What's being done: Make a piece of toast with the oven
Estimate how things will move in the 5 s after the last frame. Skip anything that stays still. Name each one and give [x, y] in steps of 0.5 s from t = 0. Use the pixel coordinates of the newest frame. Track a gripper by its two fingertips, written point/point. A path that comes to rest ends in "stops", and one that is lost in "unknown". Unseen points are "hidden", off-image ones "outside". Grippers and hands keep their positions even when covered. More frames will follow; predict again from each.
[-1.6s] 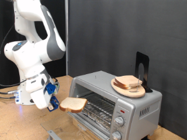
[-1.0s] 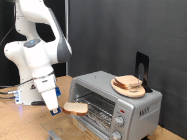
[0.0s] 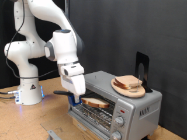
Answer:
slice of bread: [95, 102] [92, 104] [88, 106] [88, 107] [91, 106] [93, 105] [93, 105] [94, 105] [95, 105] [98, 104] [100, 104]
spatula with blue grip block: [76, 99] [72, 100] [69, 102] [68, 102] [71, 100] [72, 99] [69, 99] [67, 99] [67, 98] [70, 98] [72, 98]
gripper: [76, 102]/[73, 99] [76, 102]/[73, 99] [71, 105]/[68, 102] [64, 106]/[61, 103] [64, 105]/[61, 102] [77, 101]/[74, 99] [77, 102]/[73, 99] [68, 102]/[65, 99] [65, 101]/[62, 99] [69, 100]/[66, 97] [73, 101]/[70, 98]

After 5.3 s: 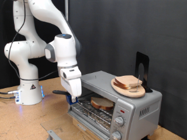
spatula with blue grip block: [74, 98] [62, 97] [55, 96] [53, 88] [55, 76] [67, 68] [84, 60] [98, 59] [102, 62] [100, 66] [98, 70]
gripper: [73, 101]/[71, 98] [61, 100]/[59, 97] [54, 101]/[53, 97] [52, 92]/[52, 89] [48, 81]/[49, 79] [64, 73]/[64, 70] [82, 63]/[82, 60] [97, 60]/[96, 58] [102, 67]/[101, 65] [99, 72]/[98, 70] [97, 74]/[96, 71]

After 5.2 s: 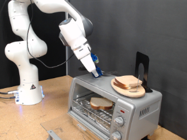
gripper: [97, 75]/[96, 71] [97, 68]/[96, 64] [95, 64]/[94, 60] [80, 63]/[82, 54] [77, 65]/[81, 53] [68, 68]/[74, 53] [52, 77]/[60, 62] [45, 80]/[53, 64] [42, 88]/[51, 73] [34, 107]/[45, 92] [34, 124]/[45, 109]

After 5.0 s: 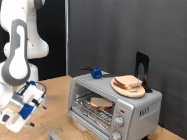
glass oven door with handle: [72, 131] [72, 131] [73, 130] [76, 124] [83, 114] [91, 106] stops
gripper: [34, 124]/[45, 109] [44, 126]/[54, 111] [44, 125]/[54, 109] [52, 111]/[59, 95] [62, 99]/[68, 83] [72, 93]/[76, 78] [69, 91]/[74, 75] [59, 89]/[64, 74] [55, 84]/[59, 68] [56, 94]/[60, 77] [59, 97]/[64, 79]

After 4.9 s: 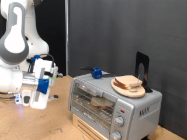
gripper: [58, 96]/[62, 78] [67, 106]/[71, 87] [73, 113]/[77, 93] [85, 125]/[90, 106] [89, 135]/[95, 116] outside/[100, 123] outside/[108, 129] outside/[113, 130] outside/[117, 128] outside/[117, 128] [117, 139]/[118, 128]

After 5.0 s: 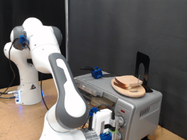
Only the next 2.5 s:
gripper: [117, 139]/[118, 128] [117, 138]/[117, 135] [117, 137]/[117, 135] [117, 137]/[116, 134] [117, 137]/[116, 134] outside/[113, 129]

